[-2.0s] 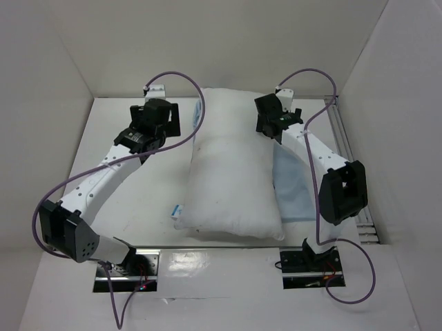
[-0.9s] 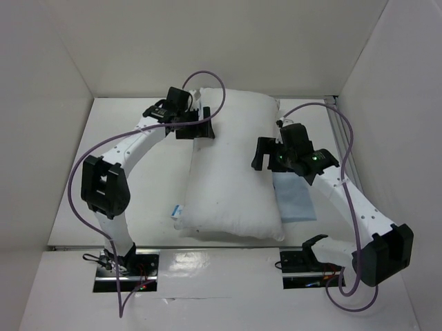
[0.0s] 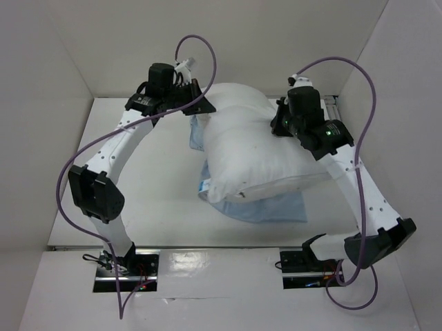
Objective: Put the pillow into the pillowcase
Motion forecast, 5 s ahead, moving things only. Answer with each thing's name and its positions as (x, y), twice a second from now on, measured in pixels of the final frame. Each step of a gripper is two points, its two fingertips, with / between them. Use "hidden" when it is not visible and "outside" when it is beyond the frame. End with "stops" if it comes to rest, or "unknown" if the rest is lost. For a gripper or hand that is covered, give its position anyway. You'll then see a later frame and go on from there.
white pillow: (253, 146) (313, 175) (307, 174) (303, 174) (302, 173) (306, 168) (308, 164) stops
light blue pillowcase: (245, 172) (242, 171) (242, 171) (240, 170) (240, 169) (240, 165) (240, 165) (240, 166) (240, 166) (232, 159) (198, 148)
robot's left gripper: (216, 110)/(216, 110) (261, 156)/(262, 156) (220, 129)/(236, 131) (191, 136)/(207, 131) (198, 142)/(202, 140) (187, 124)/(187, 124) (205, 133)/(215, 130) (207, 156)/(218, 153) (213, 154)/(213, 154) (199, 121)/(199, 121) (164, 115)/(164, 115)
robot's right gripper: (273, 123)/(273, 123) (321, 151)/(328, 153) (294, 141)/(320, 146) (251, 149)/(277, 145) (259, 162)/(284, 160) (286, 152)/(286, 152) (296, 142)/(296, 142) (296, 142)/(296, 142) (295, 142)/(295, 142) (301, 134)/(301, 134) (295, 134)/(295, 134)

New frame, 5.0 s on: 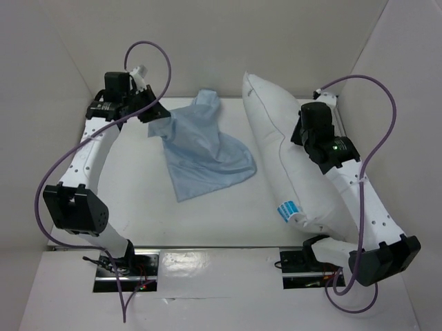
light blue pillowcase: (200, 148) (175, 151) (162, 151) (162, 150) (162, 150) (162, 149) (164, 145) (171, 140) (179, 139) (182, 160) (179, 166)
robot's left gripper: (169, 114)/(169, 114) (143, 110)/(143, 110) (138, 102)/(138, 102) (141, 102)/(141, 102) (143, 103)/(143, 103) (140, 101)/(140, 101) (136, 103)/(136, 103) (132, 96)/(132, 96) (114, 72)/(114, 72) (111, 70)/(111, 70) (119, 118)/(127, 109)
robot's right gripper: (299, 131)/(299, 131) (264, 150)/(264, 150) (269, 141)/(284, 141) (258, 188)/(265, 187) (227, 170)/(244, 168) (166, 195)/(182, 182) (169, 185)/(169, 185) (203, 144)/(203, 144) (252, 111)/(252, 111) (248, 76)/(248, 76) (197, 90)/(207, 88)

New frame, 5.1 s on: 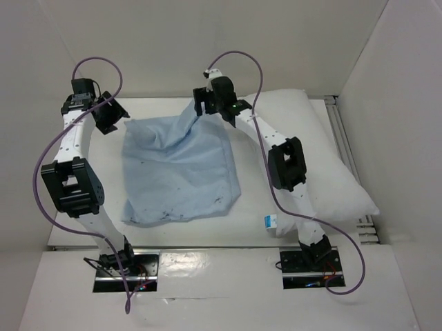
light blue pillowcase: (178, 165) (179, 165) (179, 164) (180, 161) (187, 154) (189, 152) (189, 152) (189, 152) (189, 151) (191, 150) (195, 149)
robot's left gripper: (116, 127)/(128, 116) (144, 153)/(156, 146) (130, 193)/(142, 183) (137, 191)/(145, 184) (167, 170)/(178, 168) (205, 181)/(214, 184) (204, 185)/(210, 188) (204, 186)/(212, 189) (208, 186)/(208, 186) (214, 150)/(214, 150) (204, 131)/(204, 131)
robot's right gripper: (194, 108)/(211, 103) (209, 144)/(230, 140) (218, 190)/(231, 188) (222, 152)/(222, 152) (236, 129)/(241, 128) (273, 121)/(287, 123) (281, 134)/(295, 137) (281, 135)/(295, 138) (281, 135)/(295, 138) (277, 134)/(299, 137) (278, 135)/(278, 135)

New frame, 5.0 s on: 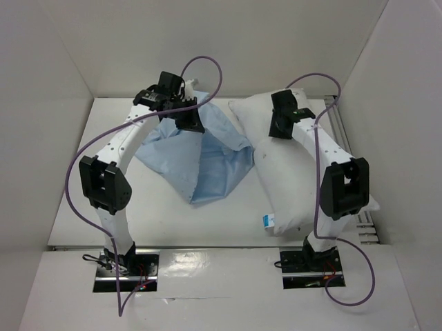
white pillow: (303, 164) (284, 157) (269, 175) (267, 179) (273, 176) stops
light blue pillowcase: (195, 149) (191, 146) (181, 145) (180, 143) (183, 145) (183, 145) (176, 143) (156, 151) stops
robot's left gripper: (204, 131)/(204, 131) (198, 126)/(198, 126) (181, 108)/(181, 108) (168, 100)/(171, 98) (140, 128)/(152, 122) (148, 135)/(152, 133) (109, 108)/(109, 108) (97, 121)/(109, 112) (146, 138)/(159, 133) (154, 143)/(167, 139) (162, 142)/(162, 142)
robot's right gripper: (275, 135)/(282, 136) (289, 125)/(289, 125) (270, 153)/(270, 153) (263, 158)/(263, 158) (274, 152)/(274, 152) (277, 149)/(277, 149) (279, 147)/(279, 147) (278, 147)/(278, 147) stops

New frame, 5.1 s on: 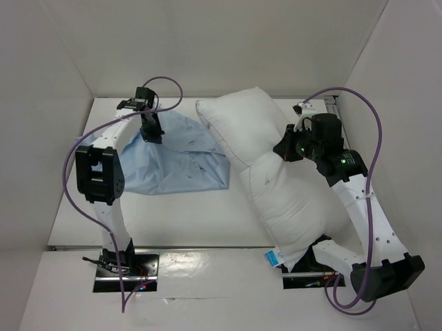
white pillow: (274, 174) (274, 174) (274, 174) (275, 174) (269, 179) (260, 186) (258, 181) (253, 162) (270, 167) (287, 172) (292, 174)
robot's left gripper: (160, 142)/(160, 142) (154, 182)/(164, 179) (158, 149)/(172, 146) (163, 162)/(171, 160) (164, 143)/(164, 143) (167, 143)/(167, 143) (167, 142)/(167, 142) (167, 139)/(167, 139) (167, 137)/(167, 137) stops
robot's right gripper: (275, 148)/(275, 148) (275, 148)/(275, 148) (275, 148)/(275, 148) (278, 147)/(278, 147) (264, 153)/(264, 153) (266, 153)/(290, 155) (277, 189)/(285, 194) (292, 150)/(292, 150) (328, 168)/(332, 170) (276, 134)/(299, 141) (244, 147)/(244, 147)

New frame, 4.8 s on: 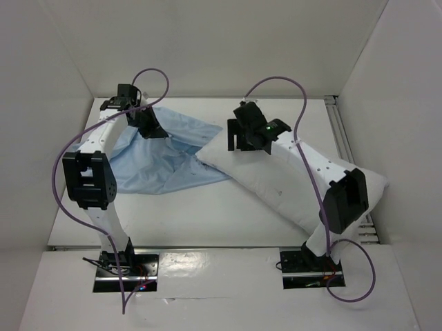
white pillow: (291, 173) (294, 175) (289, 191) (287, 199) stops
robot's left gripper: (167, 136)/(167, 136) (165, 129)/(165, 129) (165, 125)/(165, 125) (165, 125)/(165, 125) (165, 123)/(165, 123) (165, 130)/(165, 130) (171, 143)/(171, 143) (191, 157)/(191, 157) (196, 177)/(196, 177) stops
robot's right gripper: (232, 146)/(251, 145) (256, 144)/(256, 144) (251, 167)/(251, 167) (232, 166)/(240, 161) (198, 148)/(212, 139) (199, 143)/(203, 141) (211, 117)/(211, 117) (225, 131)/(225, 131) (240, 136)/(260, 133) (220, 169)/(243, 158) (232, 176)/(232, 176)

